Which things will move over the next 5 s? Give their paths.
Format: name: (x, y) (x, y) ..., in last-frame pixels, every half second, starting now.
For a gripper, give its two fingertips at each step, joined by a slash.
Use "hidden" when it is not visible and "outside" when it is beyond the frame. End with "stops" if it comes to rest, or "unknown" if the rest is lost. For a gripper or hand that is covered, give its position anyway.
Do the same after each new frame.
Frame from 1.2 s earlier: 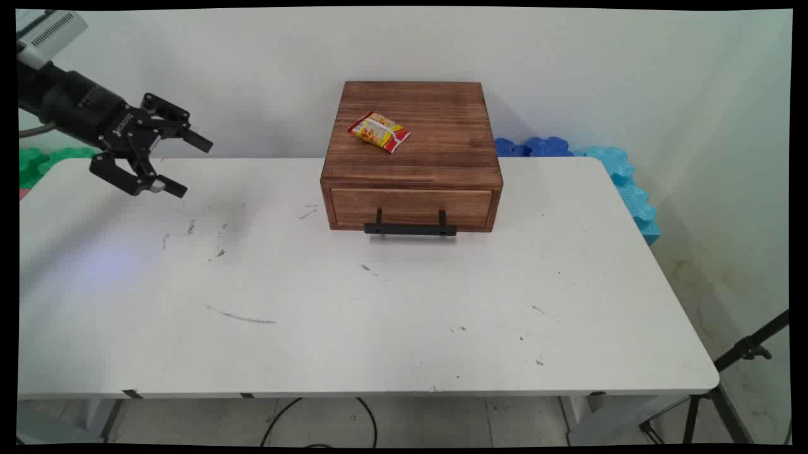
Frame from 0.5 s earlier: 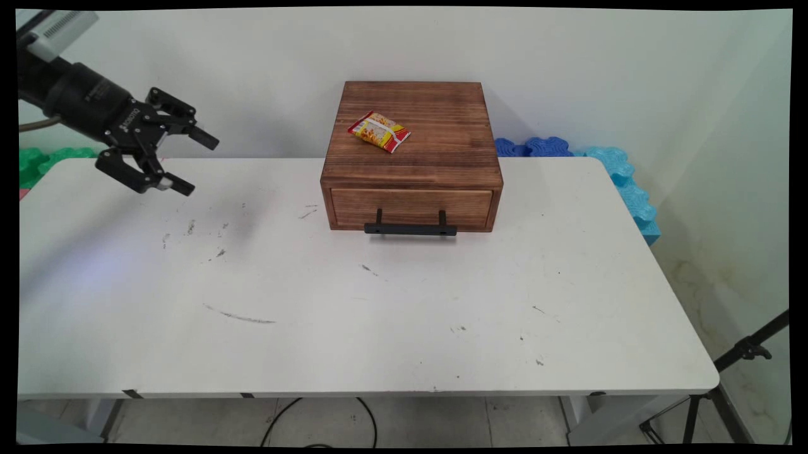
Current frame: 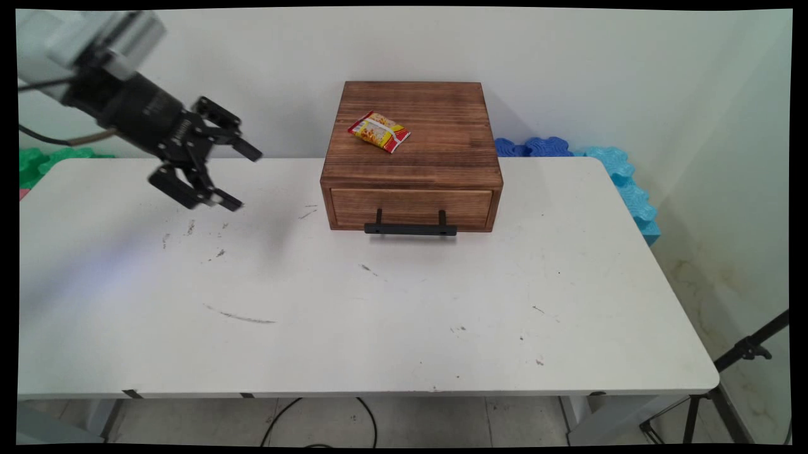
black robot gripper: (259, 156)/(240, 207) (318, 174)/(303, 227) (357, 182)/(348, 235) (373, 181)/(367, 232) (382, 183)/(377, 231) (388, 189)/(385, 235) (395, 199)/(395, 243) (402, 208)/(402, 251) (406, 215)/(406, 258) (408, 221)/(409, 262) (408, 229)/(409, 271)

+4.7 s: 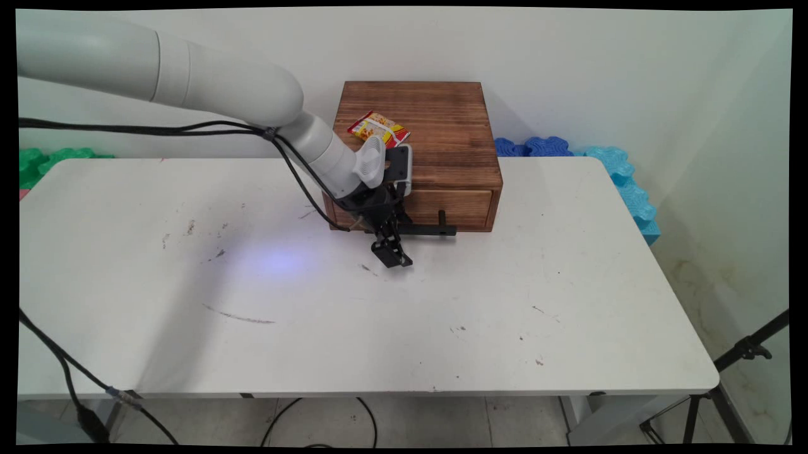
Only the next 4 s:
wooden drawer with black handle: (412, 206) (412, 210) (412, 214) (412, 222) (413, 234) (413, 246) (414, 259) (414, 269) (414, 279)
blue rectangular box: hidden hidden hidden (412, 192) (412, 206) (412, 221) (412, 238) (411, 251) (410, 263)
orange and black snack packet: hidden hidden (423, 199) (424, 208) (425, 227) (425, 245) (426, 264) (427, 279) (428, 294)
black robot gripper: (409, 223)/(410, 264) (407, 234)/(408, 278) (405, 245)/(405, 292) (403, 261)/(403, 311) (402, 283)/(403, 336) (399, 305)/(400, 360) (396, 330)/(395, 387) (395, 350)/(393, 410) (395, 367)/(392, 432)

